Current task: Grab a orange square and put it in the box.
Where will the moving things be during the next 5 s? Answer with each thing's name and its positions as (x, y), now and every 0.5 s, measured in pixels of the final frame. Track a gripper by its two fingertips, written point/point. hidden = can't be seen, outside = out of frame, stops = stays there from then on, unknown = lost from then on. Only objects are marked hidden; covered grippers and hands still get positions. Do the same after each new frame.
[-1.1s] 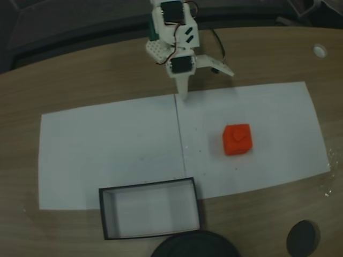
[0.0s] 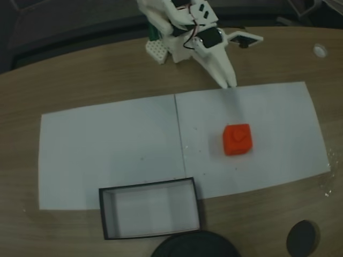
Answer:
orange cube: (237, 140) (237, 140) (237, 140) (237, 140) (236, 141) (181, 162) (149, 182) (153, 194) (150, 202) stops
gripper: (236, 86)/(232, 88) (264, 94)/(254, 89) (244, 130)/(236, 112) (240, 136)/(233, 117) (244, 142)/(239, 131) (189, 174)/(188, 161) (151, 195)/(153, 182) (154, 208)/(155, 194) (150, 208)/(154, 188) (145, 174)/(145, 173) (192, 9)/(192, 9)

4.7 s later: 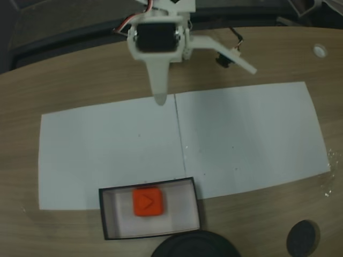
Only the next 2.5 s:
gripper: (166, 107)/(166, 107) (185, 0)/(185, 0) outside (189, 47)/(189, 47) (193, 111)/(193, 111) (189, 105)/(189, 105)

